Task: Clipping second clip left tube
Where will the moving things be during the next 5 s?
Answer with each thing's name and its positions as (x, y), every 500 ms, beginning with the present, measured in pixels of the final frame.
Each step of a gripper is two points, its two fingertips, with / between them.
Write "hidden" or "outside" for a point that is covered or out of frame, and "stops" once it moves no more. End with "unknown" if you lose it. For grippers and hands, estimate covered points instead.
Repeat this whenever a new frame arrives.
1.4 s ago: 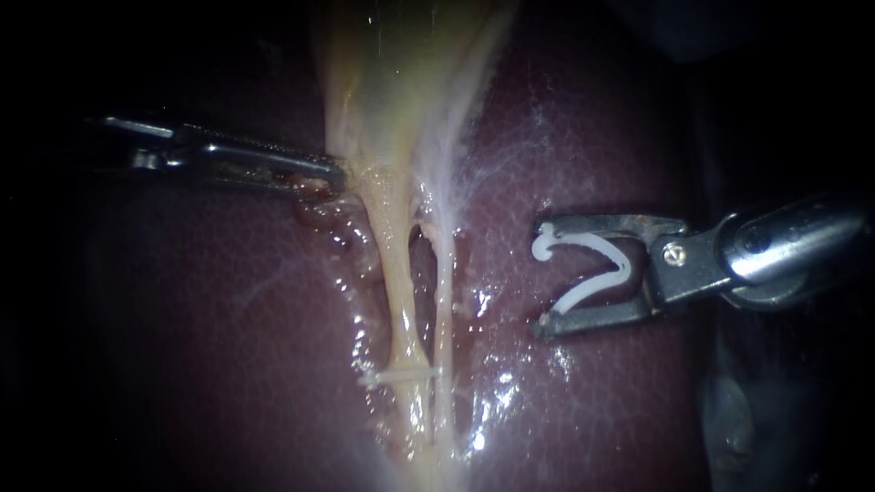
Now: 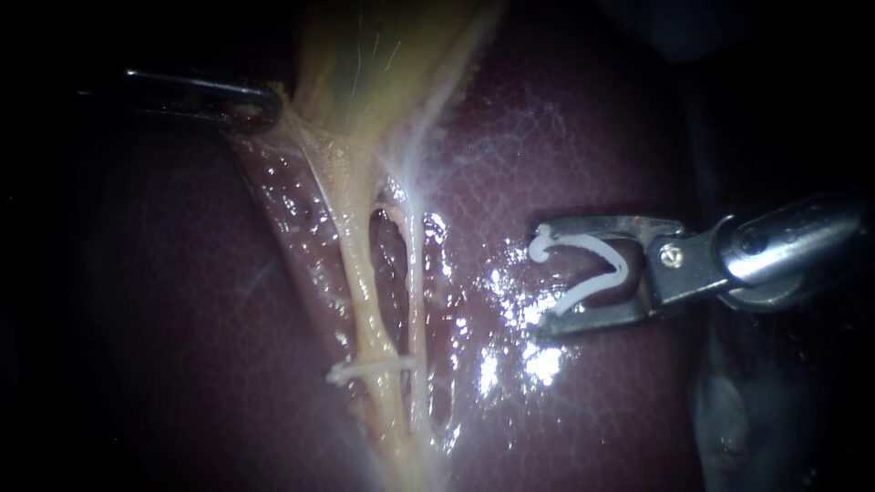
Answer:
white surgical clip: (581, 271) (532, 292) (483, 313) (457, 317) (444, 318) (433, 323) (423, 326) (403, 332) (479, 332) (461, 320) (447, 324)
right gripper: (535, 227)/(533, 332) (488, 251)/(481, 350) (441, 276)/(430, 369) (417, 284)/(404, 369) (406, 288)/(395, 366) (396, 294)/(384, 368) (384, 300)/(372, 373) (365, 305)/(354, 381) (436, 310)/(446, 383) (413, 301)/(417, 373) (405, 302)/(406, 372)

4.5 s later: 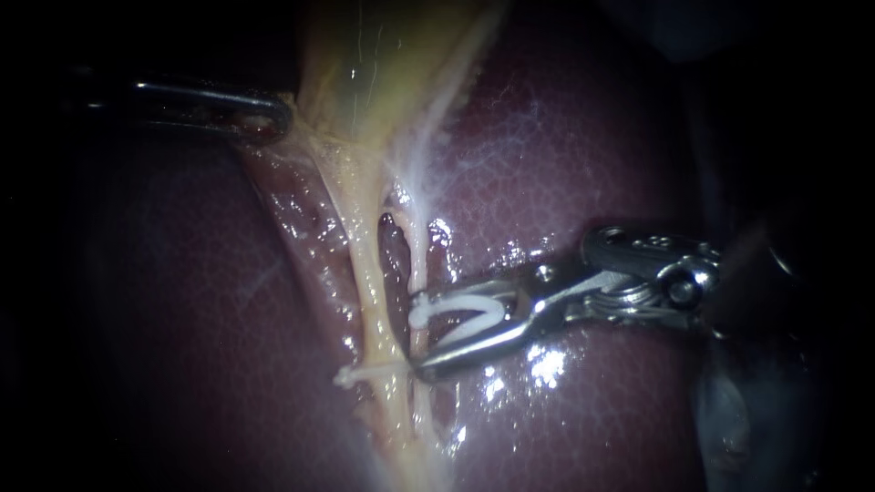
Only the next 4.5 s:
white surgical clip: (461, 320) (447, 324) (428, 331) (403, 336) (378, 340) (357, 345) (352, 350) stops
right gripper: (413, 301)/(417, 373) (405, 302)/(406, 372) (392, 309)/(387, 381) (363, 315)/(361, 384) (334, 321)/(334, 386) (309, 328)/(312, 388) (302, 341)/(305, 388) (294, 352)/(298, 385) (296, 353)/(299, 376) (295, 353)/(298, 376)

